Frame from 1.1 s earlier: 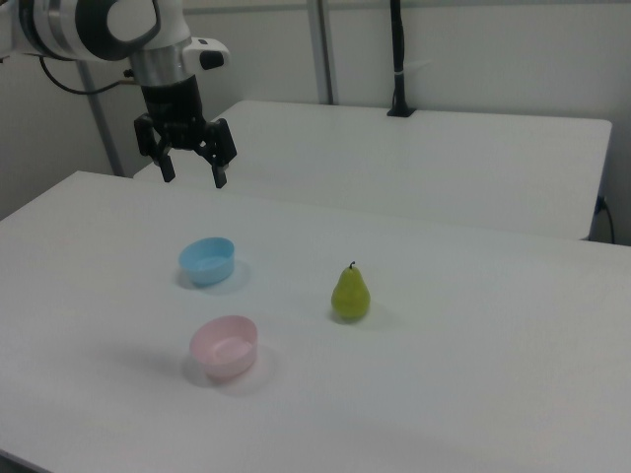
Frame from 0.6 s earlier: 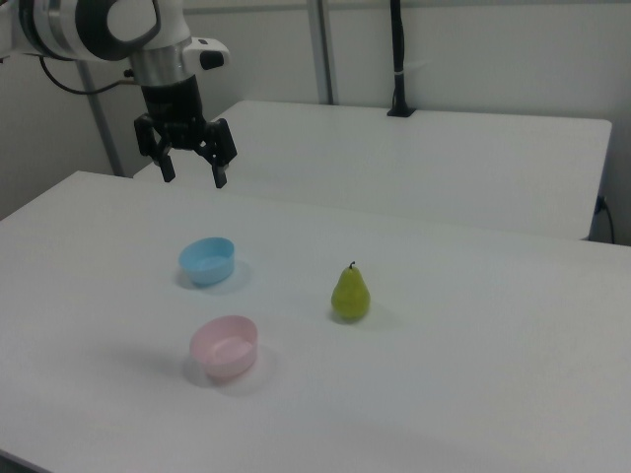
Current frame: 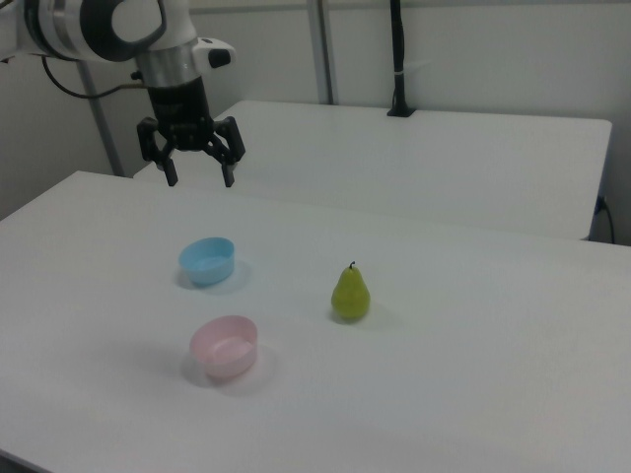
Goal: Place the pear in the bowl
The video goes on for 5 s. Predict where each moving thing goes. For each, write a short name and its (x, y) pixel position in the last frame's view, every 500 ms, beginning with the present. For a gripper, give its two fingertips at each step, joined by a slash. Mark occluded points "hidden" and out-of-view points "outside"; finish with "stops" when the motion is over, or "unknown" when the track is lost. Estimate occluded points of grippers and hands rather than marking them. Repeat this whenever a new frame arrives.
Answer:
green pear: (350, 294) (350, 294) (350, 294) (350, 294) (350, 294) (346, 285) (341, 272) (294, 268) (242, 265) (191, 263) (202, 290)
gripper: (230, 185)/(178, 185) (285, 211)/(229, 216) (349, 241)/(299, 241) (366, 275)/(325, 268) (369, 283)/(329, 278) (366, 294)/(339, 291) (360, 281)/(333, 279) (311, 216)/(283, 214) (229, 190)/(197, 187) (211, 265)/(181, 261) (228, 304)/(199, 300)

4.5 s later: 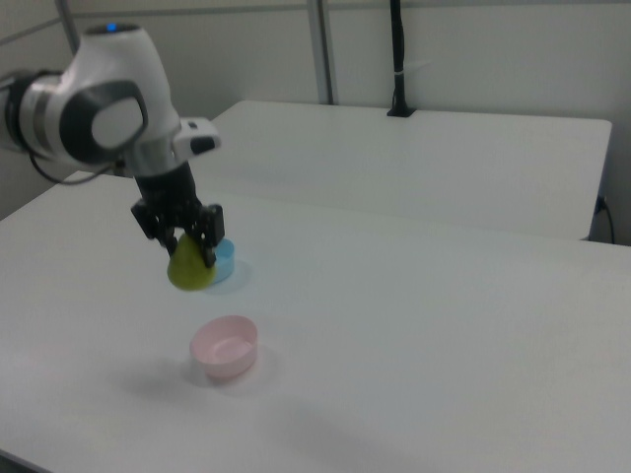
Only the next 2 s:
green pear: (190, 262) (202, 289) (214, 317) (222, 336) (223, 342)
gripper: (211, 263)/(180, 260) (227, 303)/(198, 300) (236, 324)/(208, 321) (243, 330)/(207, 327) (243, 290)/(198, 285)

